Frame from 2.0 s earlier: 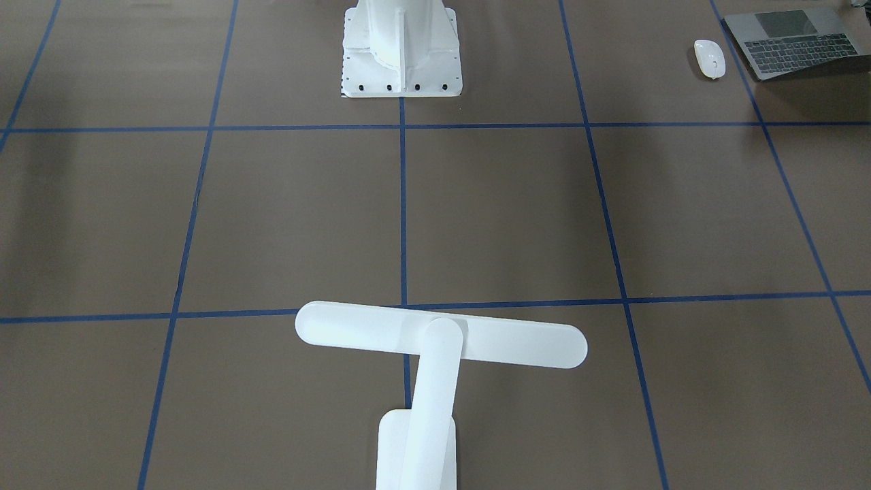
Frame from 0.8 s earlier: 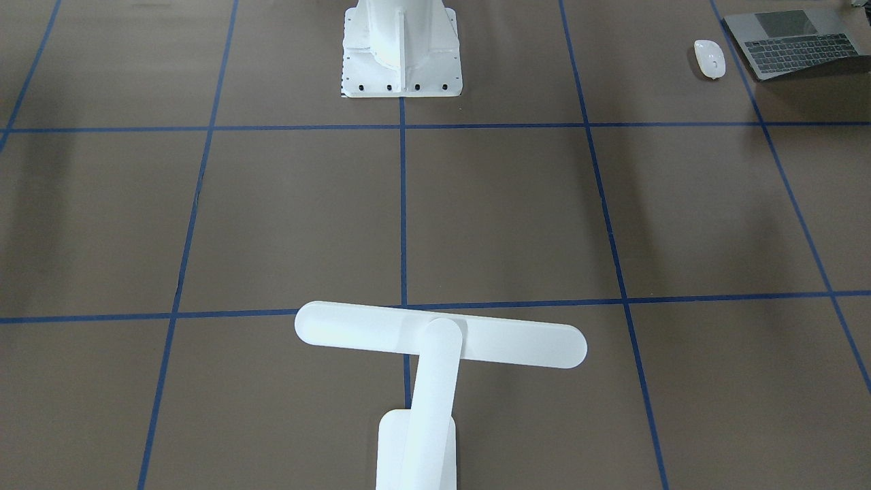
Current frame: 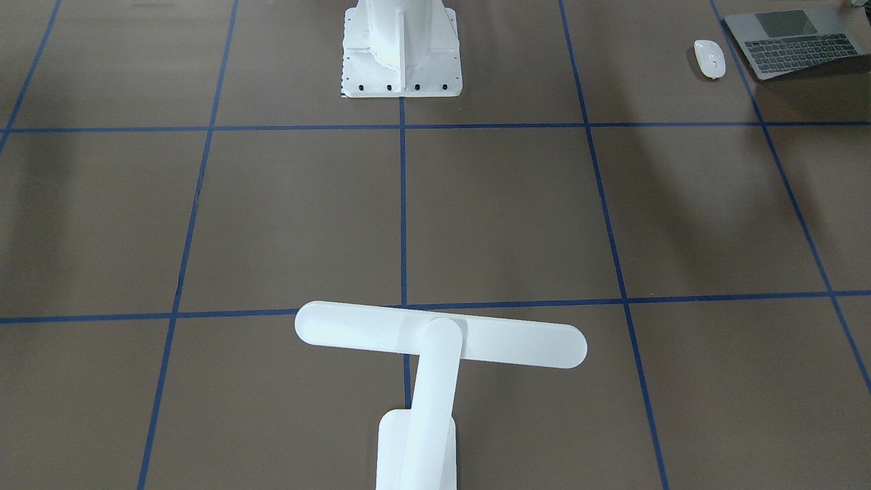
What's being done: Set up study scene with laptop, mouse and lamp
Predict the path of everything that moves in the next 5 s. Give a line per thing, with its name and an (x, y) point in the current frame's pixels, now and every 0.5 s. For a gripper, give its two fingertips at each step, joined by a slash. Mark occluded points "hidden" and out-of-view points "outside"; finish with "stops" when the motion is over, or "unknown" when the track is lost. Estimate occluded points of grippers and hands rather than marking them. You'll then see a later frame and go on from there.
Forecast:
grey laptop: (803, 49) (803, 49) (803, 49) (803, 49) (803, 49) (803, 49) (805, 48) (815, 53) (826, 59) (836, 70) (847, 82)

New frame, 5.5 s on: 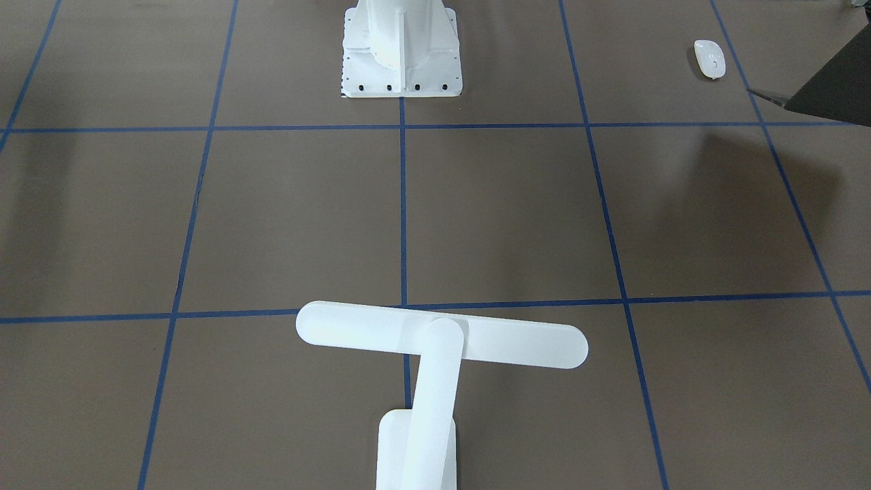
grey laptop: (857, 94) (795, 113) (729, 128) (655, 134) (582, 139) (549, 157) (528, 179) (517, 191) (509, 200) (501, 209) (502, 213)
robot's left gripper: outside outside (802, 101)/(802, 103) (695, 109)/(695, 111) (625, 113)/(625, 116) (585, 141)/(585, 144) (571, 175)/(571, 177) (556, 193)/(556, 196) (547, 222)/(547, 224) (543, 240)/(543, 243) (542, 240)/(543, 253)

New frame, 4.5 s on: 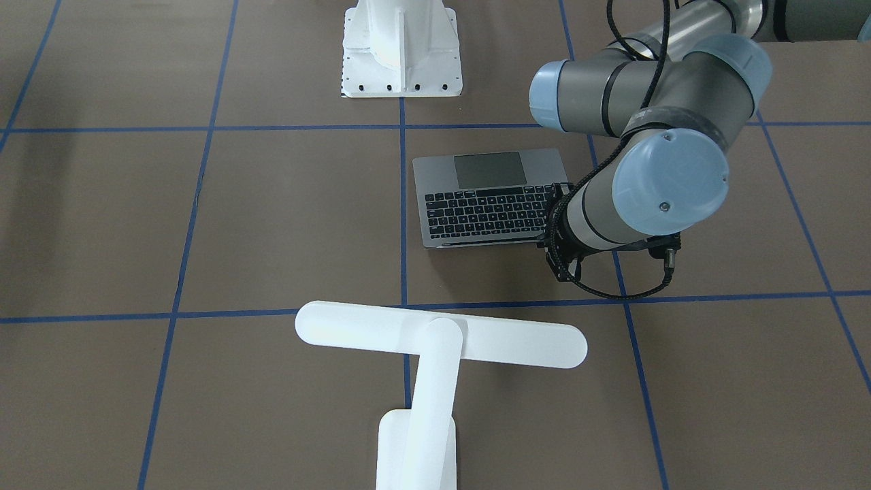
robot's left gripper: (543, 240)/(543, 243) (542, 240)/(543, 253) (545, 219)/(547, 275) (581, 210)/(583, 269) (641, 187)/(634, 240) (664, 168)/(640, 211) (665, 158)/(636, 197) (666, 157)/(636, 195) (665, 157)/(634, 195) (662, 157)/(631, 195) (657, 161)/(625, 198)

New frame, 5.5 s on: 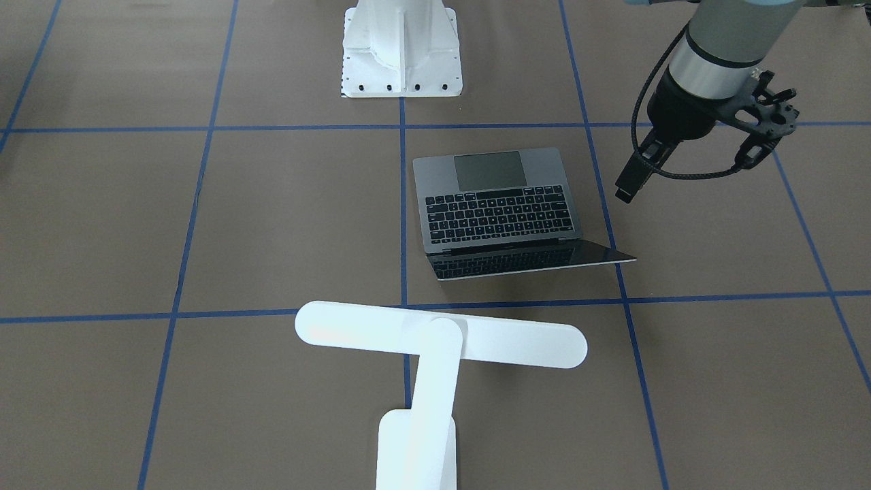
black mouse pad: hidden hidden hidden hidden hidden hidden hidden (7, 95) (52, 104) (120, 118) (188, 131)
robot's left gripper: (656, 161)/(624, 198) (655, 161)/(622, 197) (650, 160)/(616, 196) (643, 161)/(608, 197) (641, 161)/(606, 196) (639, 161)/(604, 196) (642, 162)/(607, 197) (658, 168)/(617, 198) (718, 167)/(665, 186) (780, 165)/(721, 176) (845, 167)/(781, 175)
robot's right gripper: outside outside outside outside outside outside outside outside outside (78, 107)/(78, 107) (175, 124)/(175, 124)

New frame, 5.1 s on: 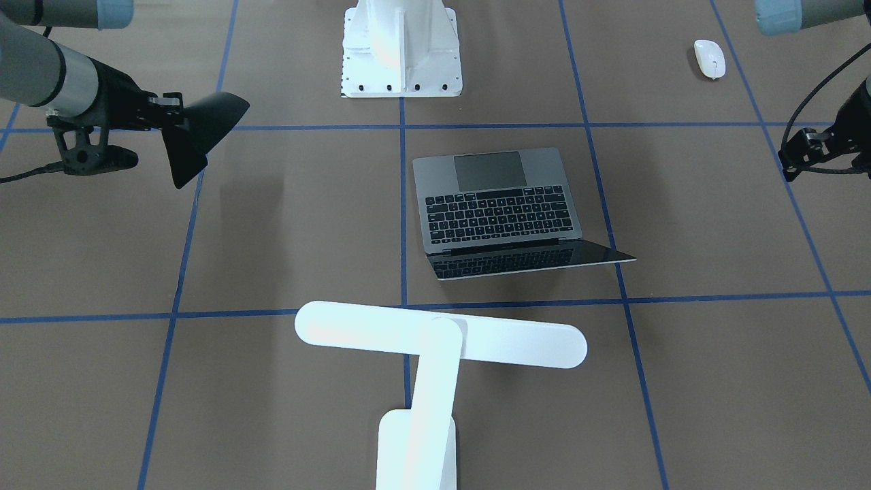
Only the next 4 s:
black mouse pad: (199, 133) (240, 153) (282, 173) (324, 193) (333, 204) stops
robot's left gripper: (852, 168)/(788, 176) (870, 172)/(806, 178) (870, 175)/(807, 182) outside/(809, 183) outside/(812, 188) outside/(814, 199) stops
robot's right gripper: (187, 128)/(187, 128) (260, 149)/(259, 149) (306, 183)/(306, 183) (340, 212)/(339, 212) (355, 227)/(355, 227) (360, 234)/(360, 235) (358, 236)/(358, 236) (368, 236)/(343, 240) (362, 251)/(315, 257)

